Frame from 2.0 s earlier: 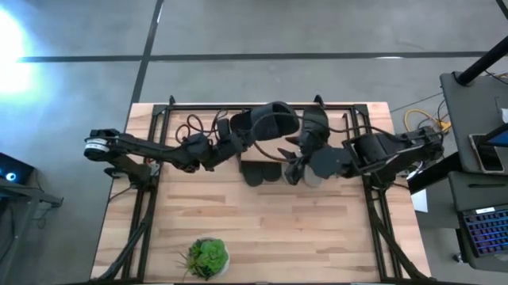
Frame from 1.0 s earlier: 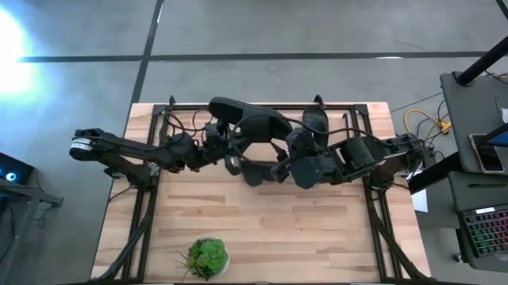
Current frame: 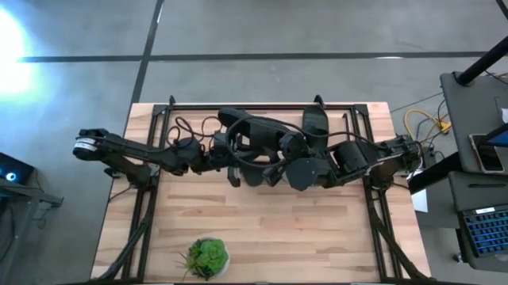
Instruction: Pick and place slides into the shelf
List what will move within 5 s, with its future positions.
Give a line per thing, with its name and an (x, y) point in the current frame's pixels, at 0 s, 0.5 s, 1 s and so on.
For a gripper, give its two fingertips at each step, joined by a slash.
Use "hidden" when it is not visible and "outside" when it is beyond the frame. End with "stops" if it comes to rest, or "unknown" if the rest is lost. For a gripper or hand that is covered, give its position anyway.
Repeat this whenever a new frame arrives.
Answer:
black slide sandal: (258, 130) (259, 131) (260, 133) (272, 132) (272, 146) (282, 144) (283, 139) (275, 132) (273, 130) stops
robot's left gripper: (260, 151)/(260, 151) (261, 150)/(261, 150) (253, 143)/(254, 145) (235, 145)/(235, 154) (203, 112)/(208, 120) (243, 130)/(245, 137) (244, 120)/(247, 127) (237, 120)/(240, 127) (237, 122)/(240, 130) (237, 114)/(241, 121) (241, 109)/(242, 113)
robot's right gripper: (264, 143)/(272, 135) (269, 139)/(269, 139) (271, 139)/(271, 139) (278, 140)/(278, 140) (289, 149)/(289, 149) (298, 166)/(298, 166) (296, 139)/(296, 139) (282, 123)/(283, 123) (282, 117)/(282, 117) (280, 102)/(284, 96) (291, 100)/(293, 99)

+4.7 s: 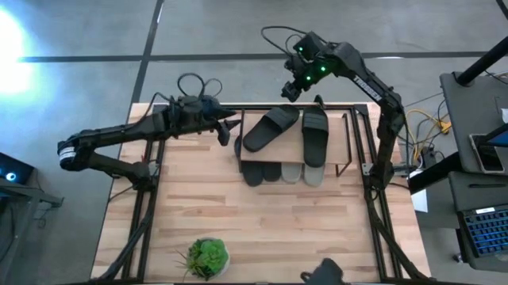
robot's left gripper: (236, 111)/(240, 117) (247, 115)/(247, 115) (250, 111)/(250, 111) (252, 121)/(252, 121) (252, 135)/(252, 135) (268, 138)/(268, 138) (258, 134)/(258, 134) (248, 133)/(248, 133) stops
robot's right gripper: (281, 97)/(286, 92) (297, 107)/(297, 107) (299, 125)/(299, 125) (297, 133)/(297, 133) (298, 131)/(298, 131) (298, 131)/(298, 131) (309, 129)/(309, 129) (340, 145)/(340, 145) (339, 135)/(339, 135) (323, 129)/(323, 129) (335, 128)/(335, 128)

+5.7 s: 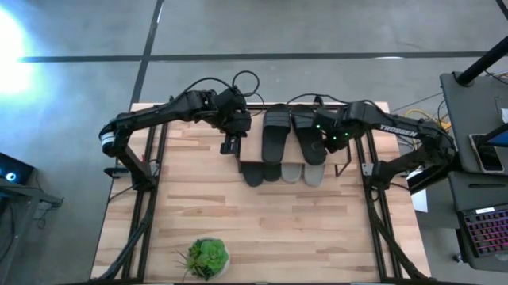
robot's left gripper: (247, 134)/(247, 134) (247, 134)/(247, 134) (247, 133)/(247, 133) (253, 148)/(253, 148) (263, 153)/(263, 153) (266, 149)/(266, 149) (258, 147)/(258, 147) (254, 140)/(254, 140) stops
robot's right gripper: (329, 149)/(329, 149) (321, 152)/(321, 152) (318, 153)/(318, 153) (329, 153)/(329, 153) (330, 151)/(330, 151) (329, 151)/(329, 151) (322, 154)/(322, 154) (330, 127)/(330, 127) (319, 104)/(319, 104) (314, 109)/(314, 109) (311, 117)/(311, 117)

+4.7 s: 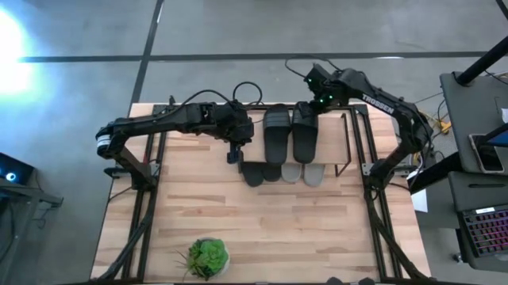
robot's left gripper: (251, 139)/(251, 139) (251, 139)/(251, 139) (254, 161)/(254, 161) (262, 168)/(262, 168) (266, 175)/(266, 175) (273, 172)/(273, 172) (277, 167)/(277, 167) (271, 167)/(271, 167) (237, 150)/(237, 150) (215, 172)/(215, 172) (199, 165)/(199, 165)
robot's right gripper: (314, 113)/(314, 113) (319, 110)/(319, 110) (345, 122)/(345, 122) (343, 135)/(343, 135) (343, 135)/(343, 135) (342, 135)/(342, 135) (342, 134)/(342, 134) (334, 139)/(334, 139) (308, 153)/(308, 153) (273, 182)/(273, 182) (298, 164)/(298, 164)

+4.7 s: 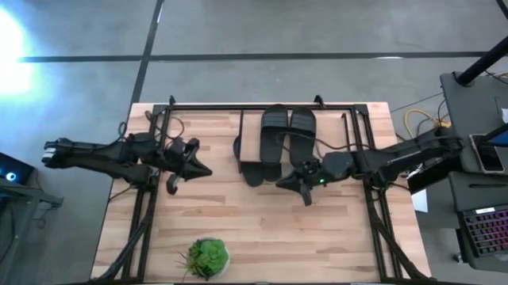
robot's left gripper: (209, 172)/(209, 172) (193, 165)/(193, 165) (188, 168)/(188, 168) (193, 163)/(193, 163) (198, 169)/(198, 169) stops
robot's right gripper: (275, 185)/(275, 185) (312, 158)/(312, 158) (329, 160)/(329, 160) (327, 160)/(327, 160) (325, 166)/(325, 166) stops

